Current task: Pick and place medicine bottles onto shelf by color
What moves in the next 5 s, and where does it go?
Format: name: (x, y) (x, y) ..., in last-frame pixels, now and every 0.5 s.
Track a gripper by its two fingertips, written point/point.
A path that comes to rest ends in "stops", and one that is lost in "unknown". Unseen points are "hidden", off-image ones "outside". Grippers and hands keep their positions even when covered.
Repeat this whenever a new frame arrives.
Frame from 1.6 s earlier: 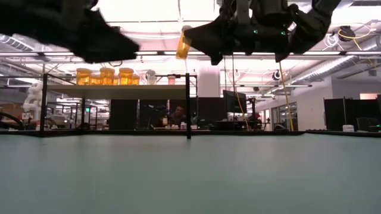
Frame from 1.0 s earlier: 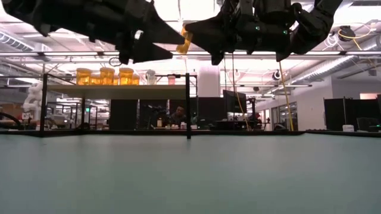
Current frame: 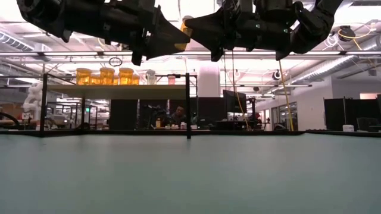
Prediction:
slim amber pill bottle: (185, 33) (185, 34) (185, 35) (186, 32) (187, 28) (187, 30) (186, 40) (185, 44) (183, 45) (181, 46) (174, 43)
robot's left gripper: (185, 49)/(191, 40) (186, 48)/(190, 42) (186, 48)/(189, 42) (186, 47)/(190, 42) (187, 41)/(190, 35) (187, 42)/(190, 36) (185, 53)/(188, 48) (184, 57)/(187, 53) (184, 57)/(187, 53) (170, 57)/(176, 47) (119, 102)/(128, 97)
robot's right gripper: (186, 22)/(185, 29) (188, 21)/(185, 31) (204, 9)/(198, 30) (193, 14)/(192, 33) (192, 4)/(188, 20) (191, 9)/(189, 21) (183, 22)/(182, 34) (183, 21)/(182, 33) (184, 29)/(183, 36) (184, 34)/(184, 40) (173, 29)/(174, 33)

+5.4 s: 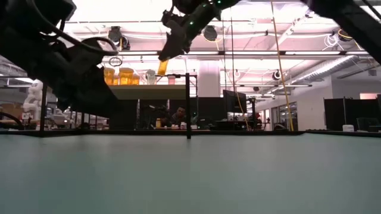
slim amber pill bottle: (164, 65) (177, 73) (173, 76) (171, 77) stops
robot's left gripper: (115, 117)/(123, 111) (117, 111)/(122, 104) (127, 95)/(132, 86) (128, 94)/(133, 84) (128, 94)/(133, 84) (137, 71)/(138, 62) (131, 22)/(131, 19) (133, 19)/(133, 19) (138, 29)/(138, 28) (139, 25)/(139, 25) (126, 41)/(126, 41)
robot's right gripper: (162, 57)/(164, 59) (173, 67)/(175, 68) (171, 72)/(172, 73) (167, 72)/(169, 73) (164, 69)/(166, 71) (170, 37)/(172, 41) (191, 21)/(192, 26) (239, 25)/(238, 28) (256, 44)/(256, 44) (263, 56)/(263, 56) (271, 60)/(271, 60)

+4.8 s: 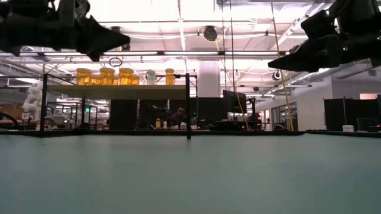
robot's left gripper: (132, 38)/(132, 38) (125, 43)/(125, 43) (125, 54)/(125, 54) (124, 59)/(124, 59) (124, 62)/(123, 61) (123, 57)/(123, 57) (122, 53)/(122, 53) (122, 54)/(121, 53) (113, 51)/(113, 51) (107, 48)/(107, 48) (99, 57)/(99, 57)
robot's right gripper: (268, 63)/(268, 63) (277, 59)/(277, 59) (282, 65)/(282, 65) (286, 60)/(286, 60) (294, 55)/(294, 55) (307, 48)/(307, 48) (323, 39)/(323, 39) (311, 48)/(311, 48) stops

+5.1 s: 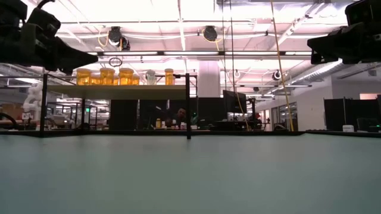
robot's left gripper: (98, 59)/(98, 59) (96, 59)/(96, 59) (91, 54)/(91, 54) (89, 53)/(89, 53) (94, 57)/(93, 57) stops

